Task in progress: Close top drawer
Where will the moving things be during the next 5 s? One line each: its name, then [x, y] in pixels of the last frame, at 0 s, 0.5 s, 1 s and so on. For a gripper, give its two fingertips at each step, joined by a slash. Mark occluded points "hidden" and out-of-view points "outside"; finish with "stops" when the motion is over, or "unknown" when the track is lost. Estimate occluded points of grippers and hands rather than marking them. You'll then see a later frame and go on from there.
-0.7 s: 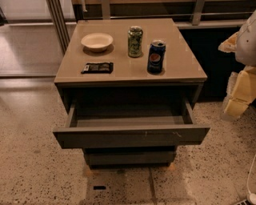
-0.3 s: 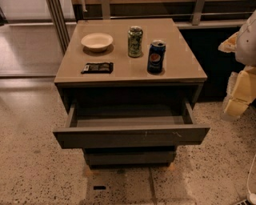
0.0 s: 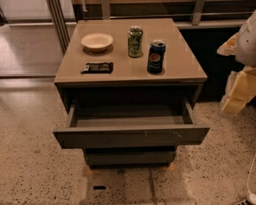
gray top drawer: [131, 124] [131, 124] [131, 124] [131, 124] [131, 124] [131, 124] [131, 124] [131, 123] [131, 121] [131, 119] [130, 115]
robot gripper with yellow fingers: [218, 52]/[222, 115] [206, 85]/[208, 112] [193, 109]/[194, 119] [180, 128]/[181, 132] [176, 134]/[177, 137] [175, 139]/[176, 142] [173, 139]/[174, 142] [171, 136]/[172, 139] [167, 131]/[167, 135] [163, 127]/[164, 130] [163, 118]/[163, 122]

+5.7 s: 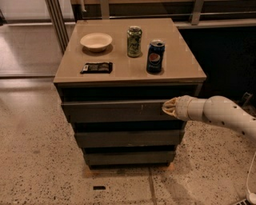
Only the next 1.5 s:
robot gripper with yellow fingers: [163, 105]/[163, 109] [163, 105]/[163, 109] [162, 111]/[162, 115] [164, 120]/[164, 123]

